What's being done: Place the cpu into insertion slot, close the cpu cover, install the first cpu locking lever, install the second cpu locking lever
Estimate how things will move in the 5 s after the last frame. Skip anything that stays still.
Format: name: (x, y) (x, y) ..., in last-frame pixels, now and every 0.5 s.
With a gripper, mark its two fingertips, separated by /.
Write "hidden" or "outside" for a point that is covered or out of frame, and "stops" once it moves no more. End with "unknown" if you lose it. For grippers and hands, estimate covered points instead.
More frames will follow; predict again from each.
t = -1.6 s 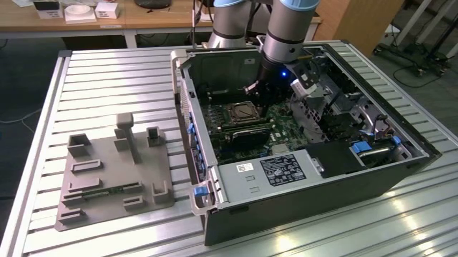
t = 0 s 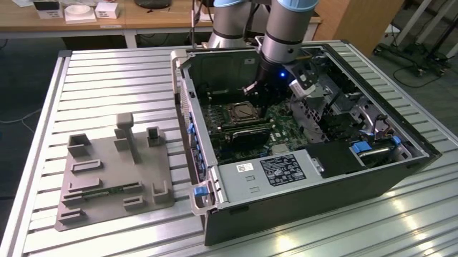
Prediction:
gripper: (261, 117)/(261, 117) (260, 117)/(260, 117) (259, 118)/(259, 118) (258, 118)/(258, 118) (257, 118)/(257, 118) (257, 118)/(257, 118) (257, 118)/(257, 118) (257, 119)/(256, 119) (254, 119)/(254, 119) stops

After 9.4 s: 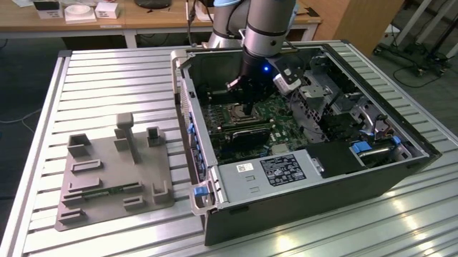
gripper: (247, 115)/(247, 115) (245, 116)/(245, 116) (243, 118)/(243, 118) (241, 120)/(241, 120) (239, 122)/(239, 122) (237, 124)/(237, 124) stops

